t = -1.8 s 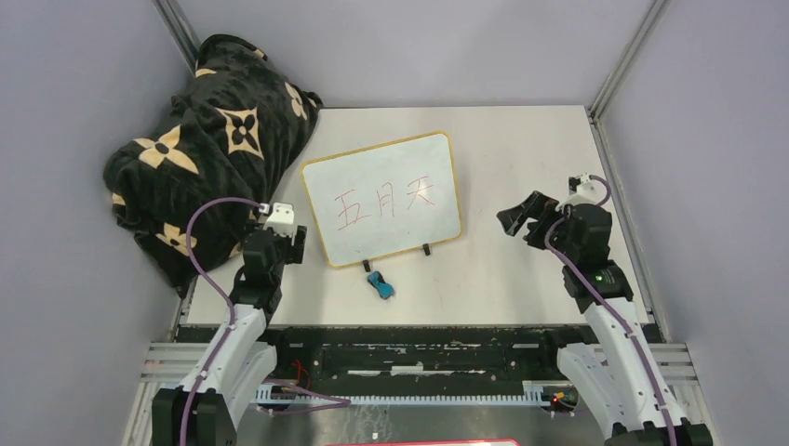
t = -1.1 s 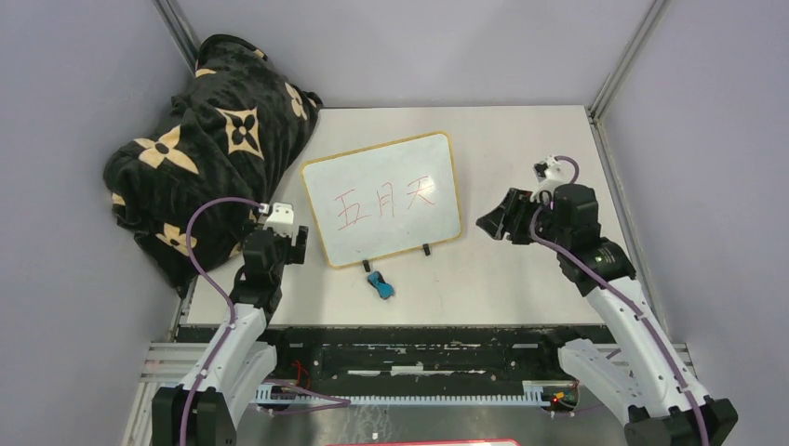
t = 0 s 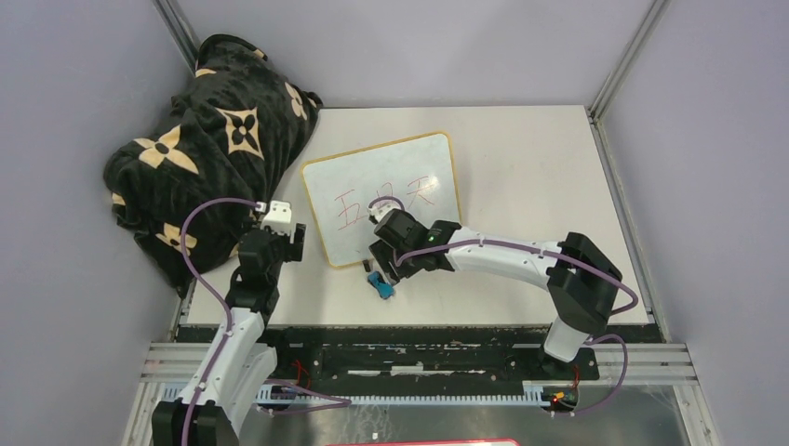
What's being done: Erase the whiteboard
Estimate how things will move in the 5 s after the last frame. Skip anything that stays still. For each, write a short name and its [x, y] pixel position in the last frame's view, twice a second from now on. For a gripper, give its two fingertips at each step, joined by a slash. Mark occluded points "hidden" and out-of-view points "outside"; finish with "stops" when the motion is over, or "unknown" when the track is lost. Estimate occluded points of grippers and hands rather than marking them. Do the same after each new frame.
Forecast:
blue eraser: [381, 285] [381, 285] [381, 285] [381, 285] [384, 279] [396, 267] [404, 262] stops
robot's left gripper: [262, 229]/[294, 233] [260, 223]/[292, 228] [262, 224]/[293, 229] [261, 224]/[293, 229] [262, 225]/[293, 230] [260, 175]/[295, 183] [270, 143]/[295, 150] [292, 159]/[306, 170] [299, 166]/[309, 178] [304, 167]/[311, 177] [315, 170]/[320, 179]
robot's right gripper: [389, 276]/[409, 263] [377, 281]/[395, 268] [374, 289]/[390, 277] [376, 288]/[384, 283] [381, 284]/[381, 284] [401, 261]/[401, 261] [407, 261]/[407, 261] stops

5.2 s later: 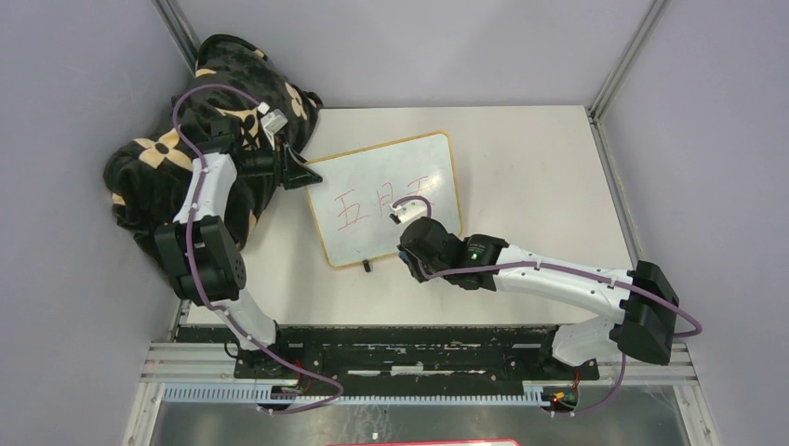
blue eraser: [409, 264] [411, 264] [412, 264] hidden [431, 190] [403, 187] [355, 208] hidden hidden hidden [394, 203]
robot's right gripper: [413, 263]/[413, 263] [415, 263]/[415, 263] [416, 261]/[416, 261] [425, 243]/[425, 243] [432, 185]/[432, 185] [404, 184]/[404, 184] [357, 203]/[357, 203] [398, 183]/[398, 183] [428, 174]/[428, 174] [444, 174]/[444, 174] [398, 199]/[398, 199]

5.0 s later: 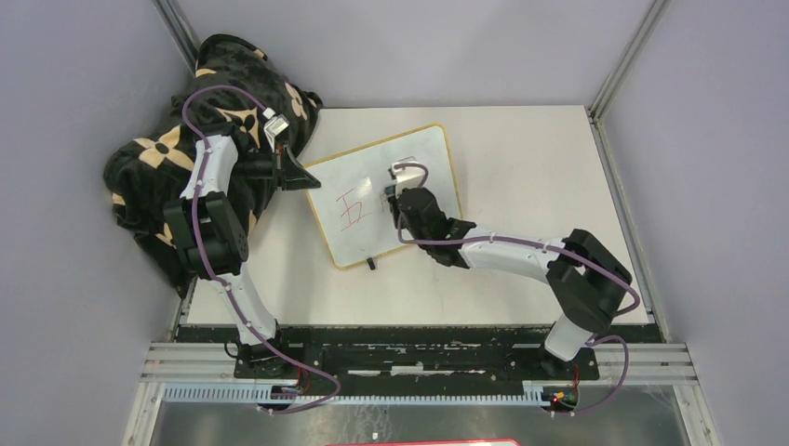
robot's right gripper: [394, 200]/[394, 200] [398, 196]/[398, 196] [432, 183]/[432, 183] [371, 195]/[371, 195] [401, 190]/[401, 190] [381, 187]/[381, 187] [332, 210]/[332, 210] [394, 174]/[394, 174] [341, 198]/[341, 198] [355, 196]/[355, 196] [397, 175]/[397, 175]

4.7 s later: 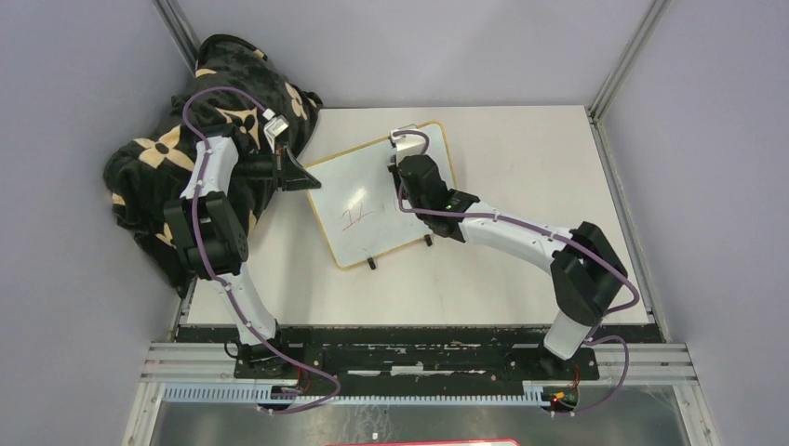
blue eraser: hidden hidden hidden hidden hidden hidden hidden hidden [345, 227] [343, 228] [371, 212]
robot's right gripper: [401, 171]/[401, 171] [359, 201]/[359, 201] [360, 211]/[360, 211] [425, 181]/[425, 181] [409, 192]/[409, 192] [341, 233]/[341, 233] [374, 213]/[374, 213] [416, 191]/[416, 191] [356, 223]/[356, 223] [335, 230]/[335, 230] [377, 208]/[377, 208]

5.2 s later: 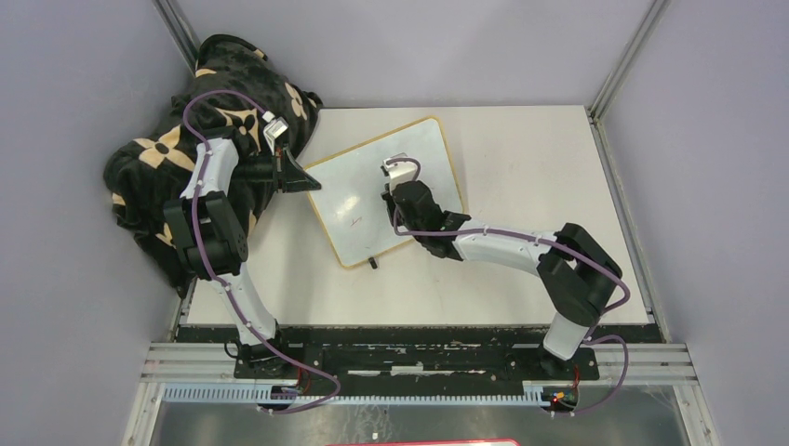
robot's right gripper: [390, 200]/[390, 200] [329, 227]/[329, 227] [354, 211]/[354, 211] [382, 192]/[382, 192] [342, 213]/[342, 213] [342, 214]/[342, 214] [409, 182]/[409, 182] [411, 188]/[411, 188] [369, 205]/[369, 205] [419, 180]/[419, 180] [446, 175]/[446, 175]

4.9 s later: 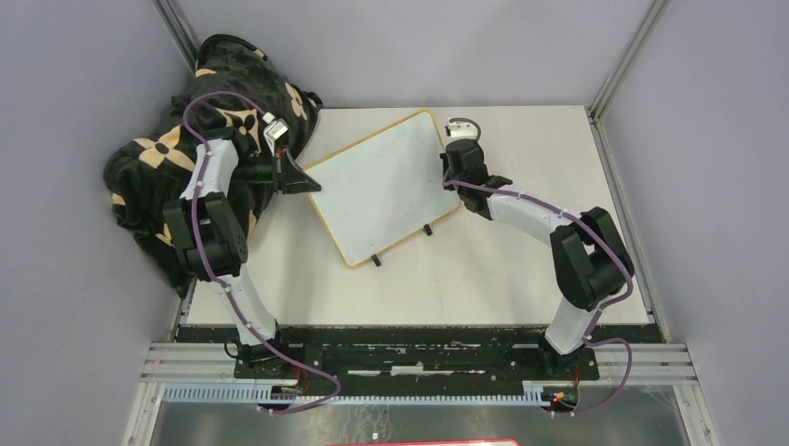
robot's right gripper: [449, 172]/[449, 172] [416, 184]/[416, 184] [423, 173]/[423, 173] [427, 172]/[427, 172] [353, 202]/[353, 202] [389, 192]/[389, 192] [378, 203]/[378, 203] [350, 211]/[350, 211] [410, 189]/[410, 189] [359, 211]/[359, 211] [336, 210]/[336, 210]

